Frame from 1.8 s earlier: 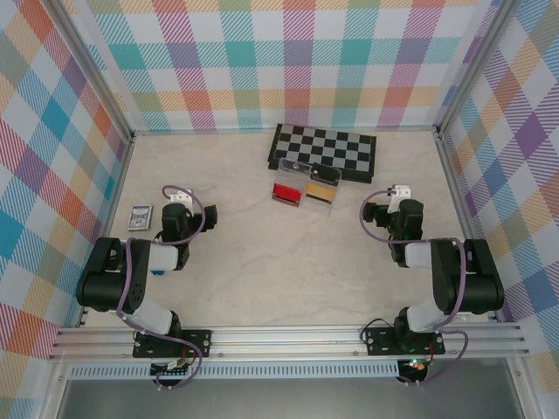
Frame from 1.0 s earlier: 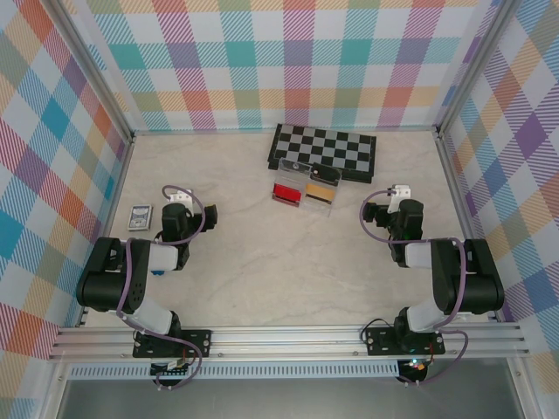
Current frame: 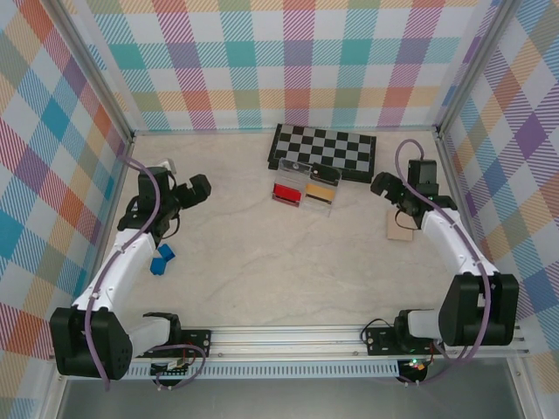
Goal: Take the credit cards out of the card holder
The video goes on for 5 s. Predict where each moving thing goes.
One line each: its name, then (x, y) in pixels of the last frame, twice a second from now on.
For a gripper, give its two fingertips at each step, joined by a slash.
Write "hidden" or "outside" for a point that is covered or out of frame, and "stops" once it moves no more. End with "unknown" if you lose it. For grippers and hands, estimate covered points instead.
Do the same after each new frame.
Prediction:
tan card holder: (400, 224) (400, 224) (387, 229) (350, 244) (322, 258) (321, 258) (318, 258) (312, 255) (310, 253) (295, 243) (254, 226)
robot's left gripper: (174, 189)/(203, 181) (189, 200)/(216, 192) (193, 202)/(219, 194) (220, 216)/(244, 209) (269, 249)/(286, 242) (291, 261)/(301, 256) (297, 260)/(305, 256) (298, 260)/(306, 255) (302, 256)/(308, 253) (295, 249)/(298, 248) (252, 220)/(255, 221)
robot's right gripper: (384, 183)/(411, 198) (397, 205)/(421, 219) (393, 216)/(412, 225) (341, 239)/(361, 243) (328, 236)/(347, 241) (331, 255)/(341, 258) (326, 254)/(334, 257) (319, 254)/(327, 256) (316, 252)/(323, 255) (320, 240)/(337, 246) (324, 232)/(352, 242)

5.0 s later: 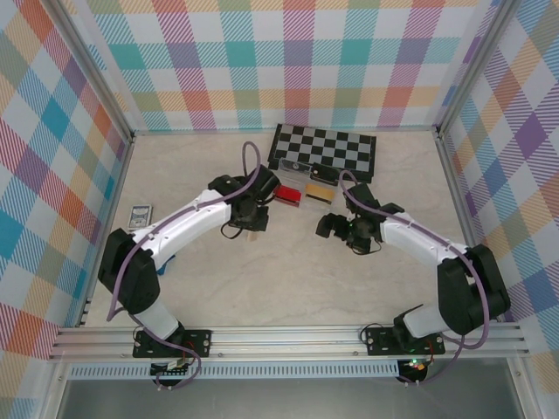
tan card holder: (254, 226) (260, 232) (266, 237) (266, 237) (266, 238) (275, 247) (279, 256) stops
robot's left gripper: (253, 220)/(256, 221) (260, 225)/(268, 232) (242, 217)/(271, 223) (203, 242)/(233, 233) (203, 247)/(231, 234) (209, 246)/(236, 233) (235, 252)/(252, 240) (256, 252)/(265, 245) (263, 256)/(270, 250) (266, 256)/(273, 250) (269, 254)/(275, 249)
robot's right gripper: (324, 232)/(352, 242) (333, 231)/(362, 242) (318, 228)/(345, 233) (265, 223)/(287, 219) (262, 224)/(283, 218) (286, 233)/(307, 228) (291, 246)/(304, 244) (289, 249)/(298, 249) stops

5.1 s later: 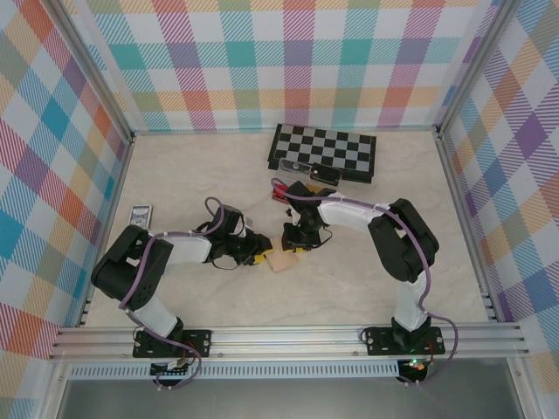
tan card holder: (280, 253) (283, 251) (283, 250) (283, 250) (282, 250) (280, 250) (278, 250) (269, 248) (269, 247) (275, 247) (279, 247)
robot's left gripper: (269, 253)/(275, 249) (271, 250)/(273, 248) (272, 248)/(273, 247) (272, 248)/(273, 248) (271, 247)/(271, 246) (269, 248)/(274, 245) (247, 242)/(272, 232) (222, 246)/(247, 232) (225, 248)/(249, 234) (246, 251)/(260, 243) (257, 252)/(268, 246)
robot's right gripper: (289, 248)/(296, 248) (290, 247)/(300, 246) (281, 244)/(292, 243) (285, 244)/(294, 242) (299, 239)/(306, 238) (295, 240)/(298, 240) (297, 233)/(297, 232) (276, 227)/(276, 227) (285, 226)/(286, 226) (312, 238)/(312, 238) (313, 242)/(314, 242)

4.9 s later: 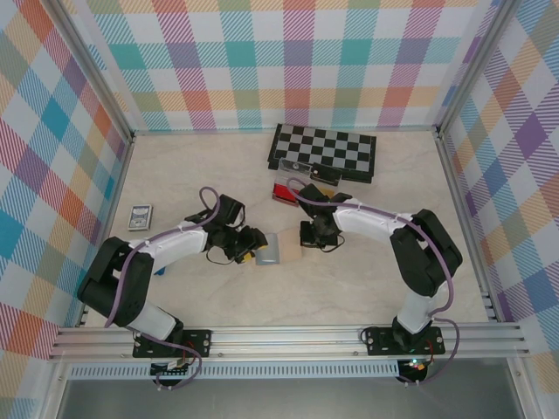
robot's left gripper: (255, 252)/(266, 246) (259, 252)/(272, 245) (257, 252)/(269, 245) (261, 251)/(272, 245) (282, 245)/(291, 240) (290, 246)/(296, 242) (291, 246)/(298, 242) (291, 246)/(298, 242) (292, 246)/(294, 245) (278, 238)/(279, 237) (256, 246)/(267, 241)
robot's right gripper: (313, 242)/(314, 242) (313, 243)/(314, 243) (313, 243)/(314, 243) (312, 245)/(313, 245) (311, 245)/(317, 246) (314, 234)/(328, 237) (302, 239)/(308, 240) (299, 244)/(302, 244) (301, 253)/(301, 253) (297, 247)/(298, 247) (297, 247)/(297, 247)

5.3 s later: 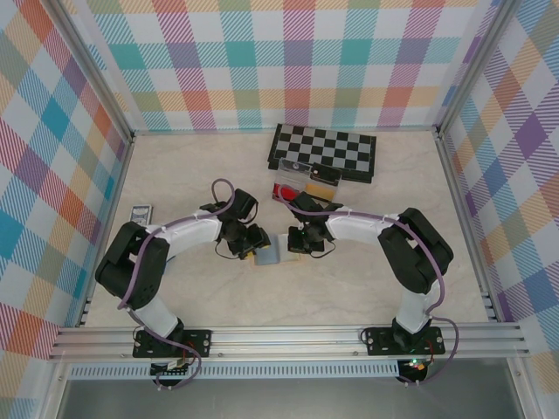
robot's left gripper: (256, 250)/(268, 246) (261, 250)/(269, 247) (268, 249)/(274, 246) (269, 246)/(270, 246) (267, 244)/(267, 244) (272, 243)/(276, 242) (272, 241)/(282, 238) (259, 235)/(267, 232) (267, 240)/(270, 238) (269, 244)/(273, 242) (268, 245)/(273, 242)
robot's right gripper: (297, 247)/(297, 247) (297, 247)/(297, 247) (297, 247)/(297, 247) (294, 248)/(294, 248) (289, 254)/(289, 254) (288, 254)/(289, 254) (292, 253)/(292, 253) (294, 234)/(294, 234) (286, 237)/(286, 237) (290, 242)/(291, 242) (291, 242)/(291, 242)

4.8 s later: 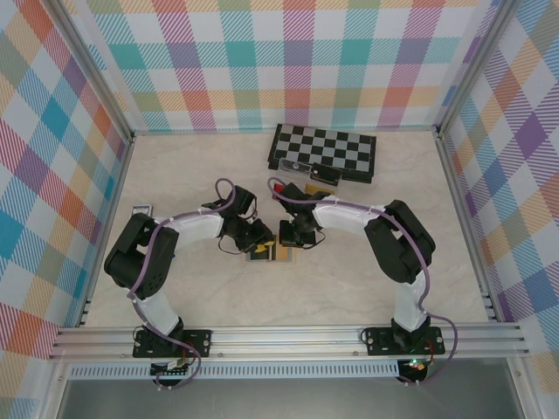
gold credit card with black stripe: (279, 248) (279, 248) (278, 248) (278, 247) (277, 247) (274, 247) (269, 248) (260, 248) (259, 227) (267, 207) (272, 204)
robot's left gripper: (269, 244)/(273, 242) (267, 245)/(272, 243) (267, 246)/(272, 243) (269, 246)/(274, 244) (270, 246)/(274, 244) (271, 245)/(271, 245) (265, 244)/(265, 244) (255, 242)/(255, 242) (251, 222)/(251, 222) (259, 204)/(259, 204) (263, 202)/(263, 202)
robot's right gripper: (291, 242)/(291, 242) (291, 242)/(291, 242) (291, 242)/(291, 242) (289, 243)/(289, 243) (289, 243)/(289, 243) (289, 243)/(289, 243) (288, 242)/(288, 242) (288, 241)/(290, 242) (284, 221)/(292, 223) (284, 200)/(295, 212) (278, 199)/(282, 207)

